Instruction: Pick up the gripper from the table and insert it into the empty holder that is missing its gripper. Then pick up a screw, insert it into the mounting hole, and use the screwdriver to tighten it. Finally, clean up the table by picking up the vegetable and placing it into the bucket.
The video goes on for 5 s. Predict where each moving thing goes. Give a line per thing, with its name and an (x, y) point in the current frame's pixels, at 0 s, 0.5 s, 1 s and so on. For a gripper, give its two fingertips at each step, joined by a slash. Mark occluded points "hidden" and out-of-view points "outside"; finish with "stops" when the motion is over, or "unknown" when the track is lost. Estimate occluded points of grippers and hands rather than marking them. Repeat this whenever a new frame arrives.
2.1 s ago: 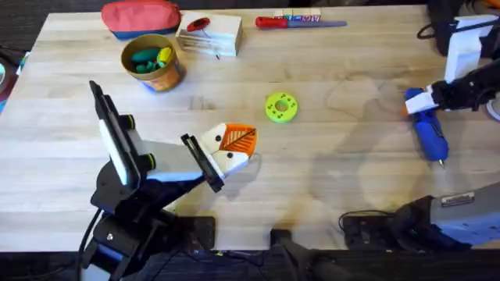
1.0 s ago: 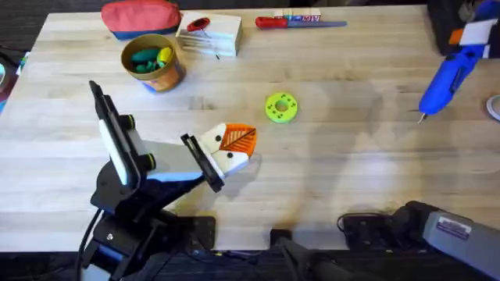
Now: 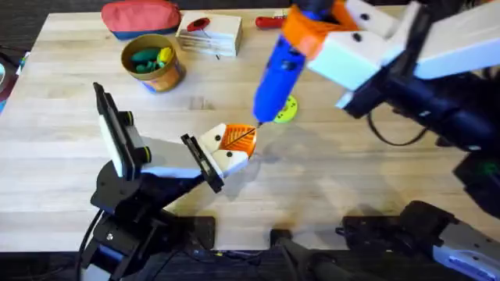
blue electric screwdriver: (289, 52) (236, 55) (229, 60) (225, 63) (225, 62) (225, 62) (227, 61) (231, 53) hidden hidden hidden
right gripper: (287, 20)/(319, 3) (224, 21)/(255, 5) (216, 33)/(244, 17) (211, 39)/(239, 22) (210, 38)/(239, 21) (210, 39)/(239, 22) (212, 38)/(241, 19) (217, 22)/(247, 7) (245, 30)/(270, 13) (279, 52)/(295, 30) (312, 74)/(319, 46)

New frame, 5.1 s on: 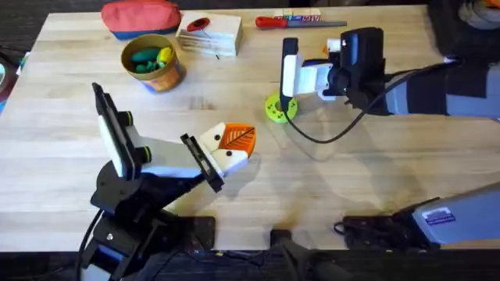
green toy asparagus bundle: hidden hidden hidden hidden (128, 170) (128, 170) (128, 170) (128, 170) (130, 169) (119, 107) (129, 66)
left gripper: (253, 126)/(255, 130) (241, 113)/(269, 145) (240, 112)/(269, 144) (175, 84)/(222, 95) (150, 80)/(196, 99) (109, 87)/(145, 111) (134, 143)/(124, 188) (137, 150)/(130, 185) (138, 158)/(137, 165) (125, 99)/(123, 106) (132, 59)/(128, 67)
right gripper: (319, 78)/(324, 49) (316, 75)/(345, 28) (318, 62)/(333, 36) (296, 57)/(304, 44) stops

